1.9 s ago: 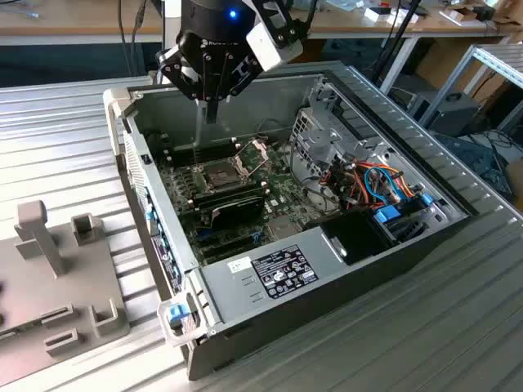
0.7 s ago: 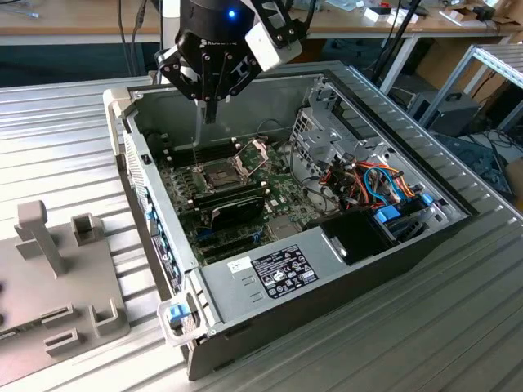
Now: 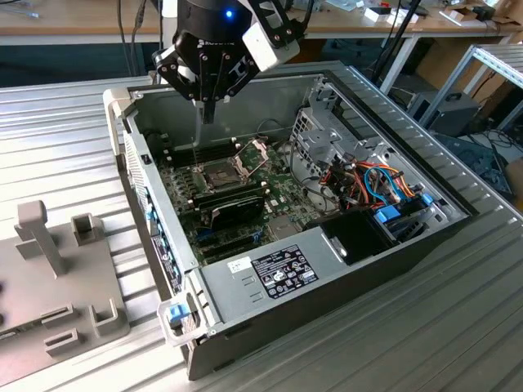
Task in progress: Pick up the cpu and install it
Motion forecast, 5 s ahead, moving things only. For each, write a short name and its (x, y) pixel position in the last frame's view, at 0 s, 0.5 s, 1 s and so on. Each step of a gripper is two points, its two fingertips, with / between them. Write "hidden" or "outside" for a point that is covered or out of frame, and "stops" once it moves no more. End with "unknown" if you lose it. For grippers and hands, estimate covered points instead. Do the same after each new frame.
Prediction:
gripper: (207, 120)/(206, 120) (206, 120)/(205, 121) (205, 121)/(205, 121) (205, 121)/(204, 121) (204, 121)/(203, 121) (199, 122)/(198, 122) (193, 123)/(192, 123) stops

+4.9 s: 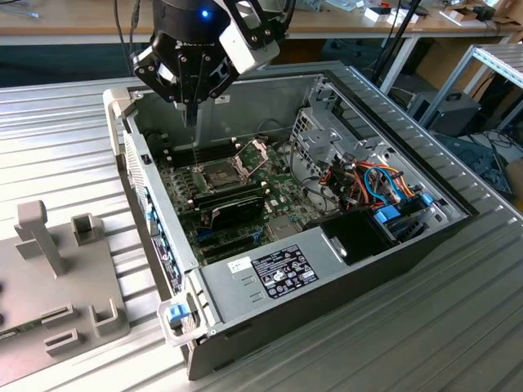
gripper: (189, 123)/(189, 123) (186, 124)/(185, 124) (181, 125)/(180, 125) (175, 126)/(175, 126) (175, 126)/(175, 126) (175, 126)/(175, 126) (170, 127)/(170, 127) (164, 128)/(164, 128) (162, 128)/(161, 128) stops

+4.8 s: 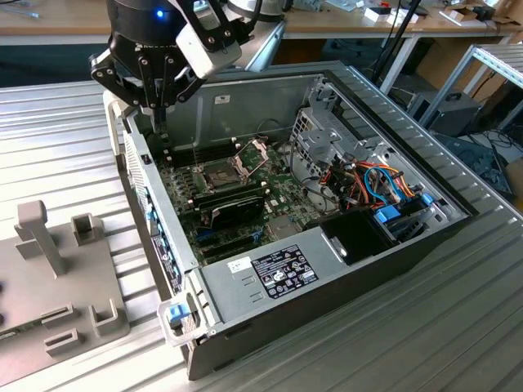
gripper: (160, 128)/(160, 129) (159, 129)/(159, 129) (159, 129)/(158, 129) (156, 129)/(156, 129) (155, 129)/(154, 129) (154, 130)/(153, 130) (151, 130)/(151, 130) (148, 131)/(148, 131) stops

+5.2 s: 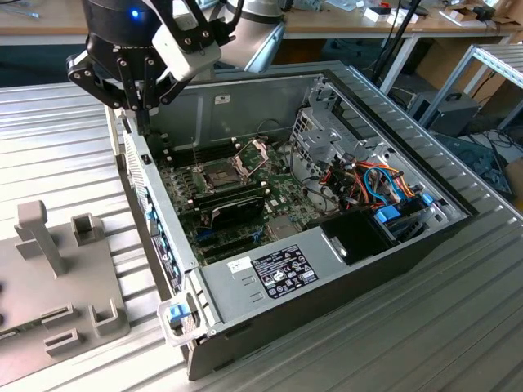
gripper: (145, 131)/(144, 131) (142, 132)/(141, 132) (141, 132)/(140, 132) (140, 132)/(139, 132) (138, 132)/(138, 132) (135, 133)/(134, 133) (131, 134)/(130, 134) (125, 135)/(124, 135) (117, 136)/(117, 136) (108, 138)/(108, 138) (100, 139)/(99, 139)

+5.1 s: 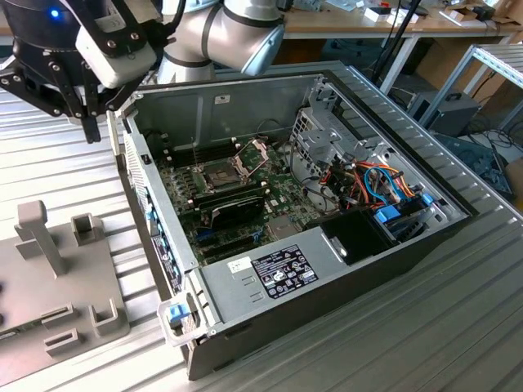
gripper: (97, 140)/(96, 140) (89, 141)/(88, 141) (80, 143)/(79, 143) (63, 146)/(63, 146) (49, 148)/(49, 148) (41, 150)/(40, 150) (32, 152)/(31, 152) (22, 154)/(22, 154) (14, 156)/(13, 156) (7, 157)/(6, 157) (6, 157)/(6, 157)

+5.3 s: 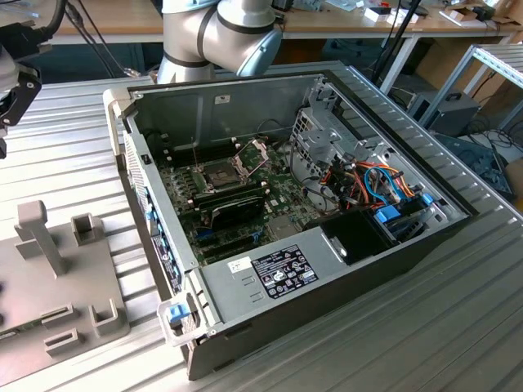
gripper: (6, 157)/(5, 157) outside outside outside outside outside outside outside outside outside outside

